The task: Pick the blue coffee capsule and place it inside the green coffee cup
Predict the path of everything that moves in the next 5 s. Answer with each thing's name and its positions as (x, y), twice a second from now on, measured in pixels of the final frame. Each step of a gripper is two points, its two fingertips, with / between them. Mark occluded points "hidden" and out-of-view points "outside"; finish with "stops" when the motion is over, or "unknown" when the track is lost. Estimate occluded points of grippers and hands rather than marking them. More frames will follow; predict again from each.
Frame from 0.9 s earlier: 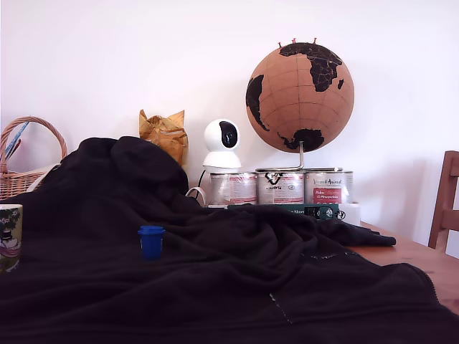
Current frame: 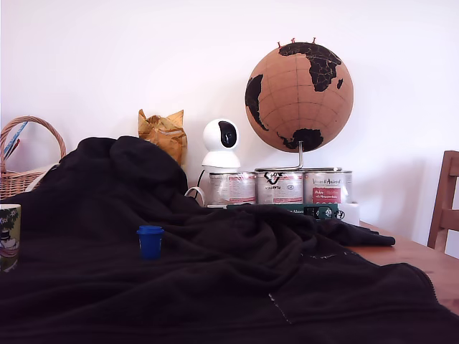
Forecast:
blue coffee capsule: (151, 242) (151, 242) (151, 242) (151, 242) (151, 242) (153, 227) (123, 152) hidden hidden hidden hidden
gripper: outside (55, 105)/(60, 100) (110, 160)/(138, 150) (132, 214)/(168, 209) (140, 240)/(169, 237) (148, 235)/(162, 234) (118, 149)/(132, 147) (28, 154)/(45, 152) outside/(0, 174) outside outside

